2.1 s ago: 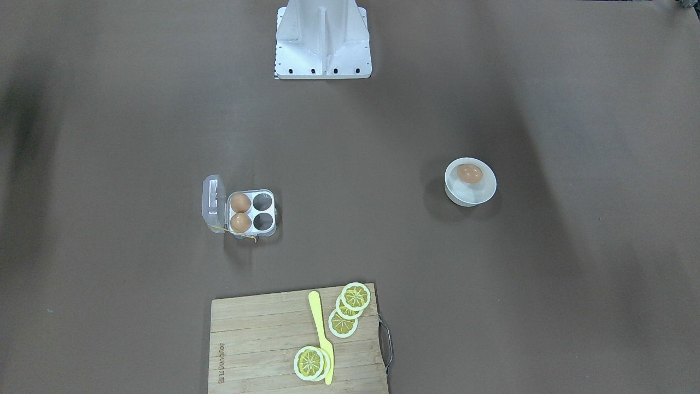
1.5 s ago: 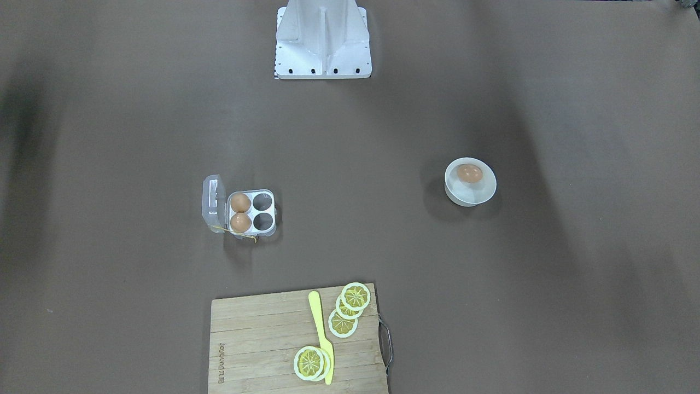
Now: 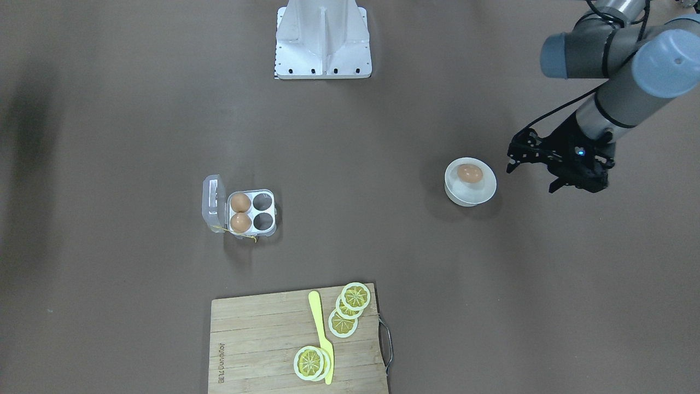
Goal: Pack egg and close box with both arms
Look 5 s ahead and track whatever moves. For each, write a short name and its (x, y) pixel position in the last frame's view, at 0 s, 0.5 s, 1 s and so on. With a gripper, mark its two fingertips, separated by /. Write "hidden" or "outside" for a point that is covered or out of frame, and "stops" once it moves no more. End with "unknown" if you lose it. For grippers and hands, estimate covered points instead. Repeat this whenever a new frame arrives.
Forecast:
robot's left gripper: (550, 191)/(511, 172) (510, 182)/(474, 163) (498, 179)/(468, 162) (494, 180)/(466, 164) (489, 180)/(465, 165) (486, 181)/(461, 167) (485, 185)/(462, 172) (484, 185)/(462, 172) stops

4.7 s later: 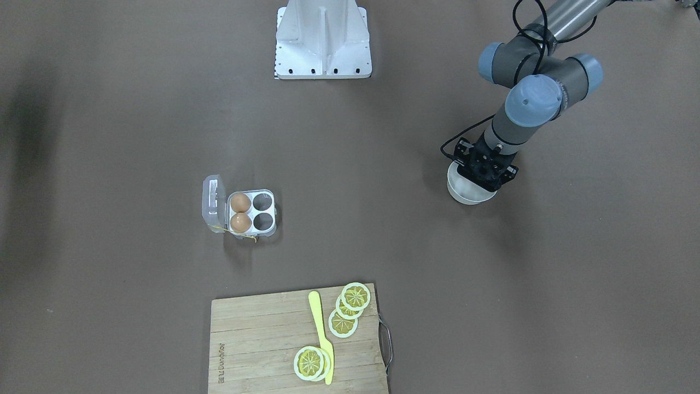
brown egg: hidden hidden hidden (413, 174) (364, 184) (316, 193) (297, 192) (277, 192) (264, 193) stops
robot's left gripper: (482, 184)/(462, 171) (479, 180)/(458, 167) (469, 181)/(446, 168) (424, 187)/(399, 173) (386, 206)/(360, 194) (327, 205)/(299, 193) (292, 192)/(265, 180) (278, 196)/(251, 185) (272, 204)/(246, 195) stops

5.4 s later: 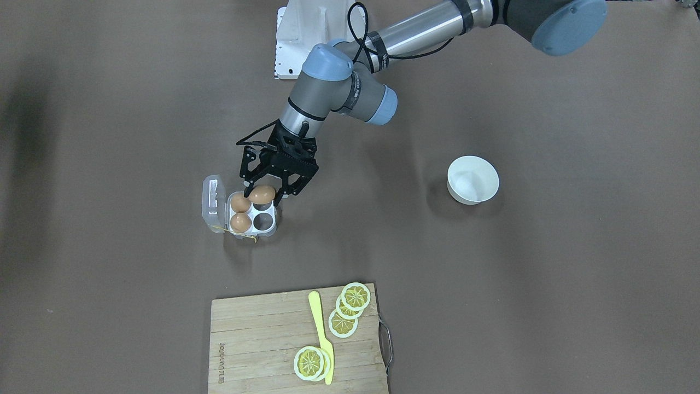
robot's left gripper: (273, 204)/(247, 196) (271, 202)/(246, 194) (275, 202)/(242, 191) (276, 203)/(243, 192) (315, 208)/(284, 195) (409, 210)/(378, 195) (532, 208)/(497, 191) (638, 201)/(599, 184) (682, 192)/(642, 175) (685, 180)/(646, 164) (688, 178)/(648, 162)
robot's right gripper: outside outside outside outside outside outside (1, 153)/outside (102, 146)/(66, 169) (152, 148)/(123, 169) (173, 182)/(155, 194) (197, 207)/(182, 217)

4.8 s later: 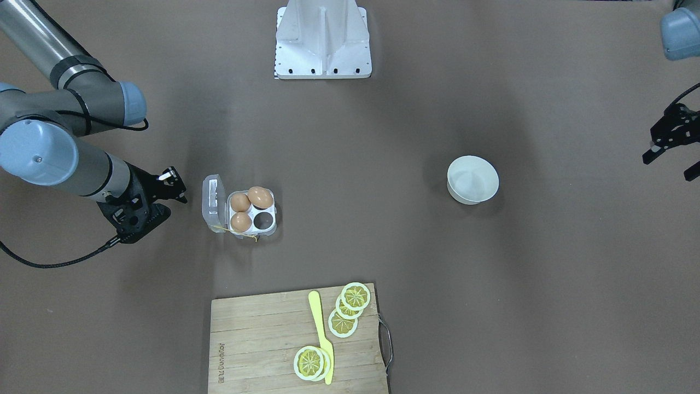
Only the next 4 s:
robot's left gripper: (685, 178)/(646, 162) (696, 177)/(657, 161) outside/(668, 160) outside/(680, 156) outside/(688, 151) outside outside outside outside
robot's right gripper: (185, 202)/(168, 214) (214, 207)/(200, 217) (232, 204)/(217, 214) (212, 206)/(189, 220) (84, 214)/(39, 228) outside outside outside outside

